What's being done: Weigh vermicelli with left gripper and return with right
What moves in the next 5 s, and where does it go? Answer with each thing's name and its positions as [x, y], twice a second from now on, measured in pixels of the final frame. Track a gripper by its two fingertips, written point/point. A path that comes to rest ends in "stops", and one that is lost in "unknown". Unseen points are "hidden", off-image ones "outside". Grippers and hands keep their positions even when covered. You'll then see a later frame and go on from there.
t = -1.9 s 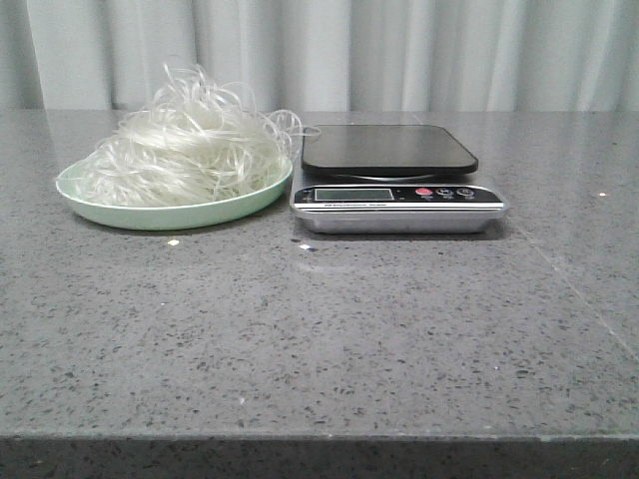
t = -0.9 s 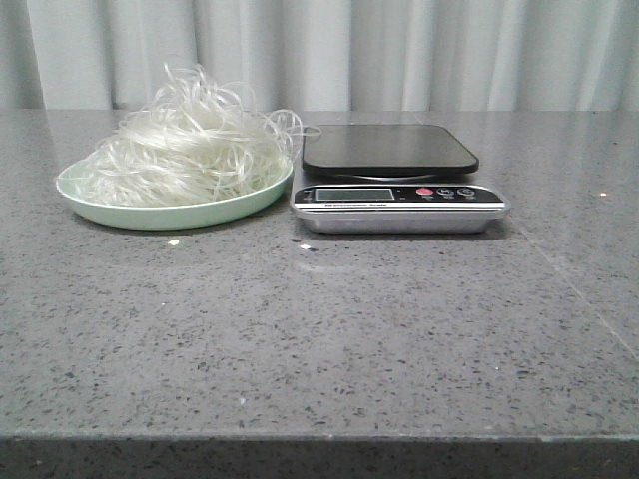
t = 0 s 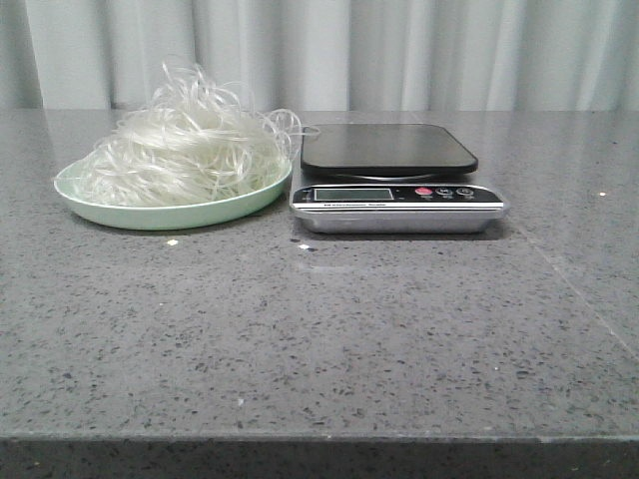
white vermicelli bundle: [189, 153] [189, 153] [189, 153] [188, 158] [220, 120] [303, 13] [361, 113] stops
left gripper: outside outside [106, 74]/[190, 71] [123, 106]/[195, 113] [140, 139]/[200, 157] outside [336, 72]/[379, 73] outside outside outside outside

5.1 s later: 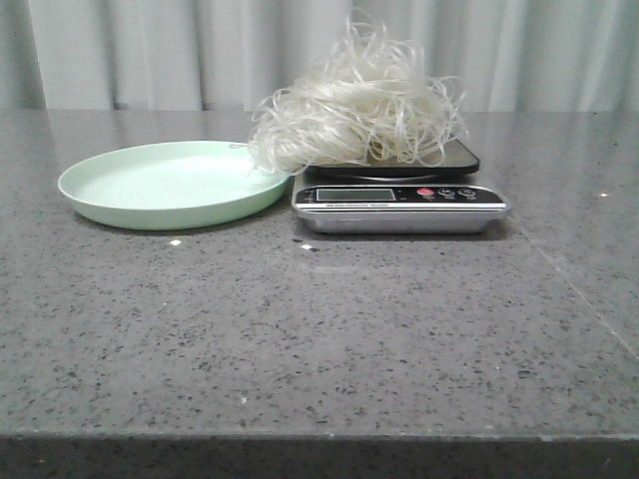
white vermicelli bundle: [357, 113] [357, 113] [357, 113] [357, 113] [357, 116] [350, 119] [283, 67] [192, 137] [173, 156] stops
right gripper: outside outside outside outside [316, 96]/[393, 75] [327, 94]/[376, 76] outside [147, 123]/[189, 106] [137, 108]/[205, 106] outside outside

